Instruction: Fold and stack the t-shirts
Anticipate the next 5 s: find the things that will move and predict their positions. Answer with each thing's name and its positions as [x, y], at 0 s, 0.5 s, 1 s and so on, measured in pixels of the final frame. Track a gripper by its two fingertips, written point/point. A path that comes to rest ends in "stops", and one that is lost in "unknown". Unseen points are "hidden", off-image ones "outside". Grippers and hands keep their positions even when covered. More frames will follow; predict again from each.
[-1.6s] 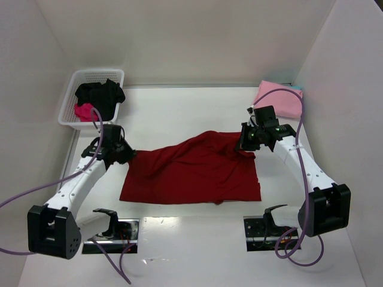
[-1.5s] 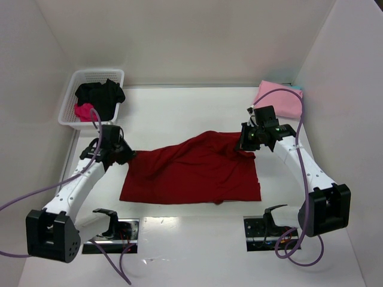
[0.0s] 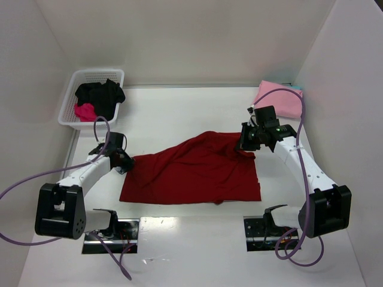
robot's left gripper: [131, 167]/[131, 167] [131, 150]/[131, 150] [135, 157]/[135, 157] [146, 170]/[157, 166] [140, 168]/[156, 160] [136, 176]/[150, 166] [139, 174]/[152, 165] [145, 180]/[157, 172] [141, 185]/[155, 177] [140, 187]/[151, 181] [145, 185]/[145, 185]

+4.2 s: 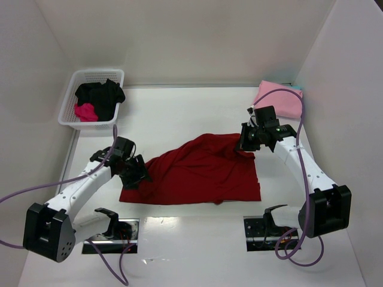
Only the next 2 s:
dark red t-shirt: [198, 173] [198, 173] [198, 173] [192, 170] [190, 170]
robot's left gripper: [139, 188]/[152, 181] [145, 185]/[145, 185] [146, 161]/[146, 161] [138, 138]/[138, 138] [137, 133]/[137, 133]
robot's right gripper: [236, 148]/[236, 148] [236, 148]/[236, 148] [236, 148]/[236, 148] [233, 149]/[233, 149] [224, 166]/[236, 168]

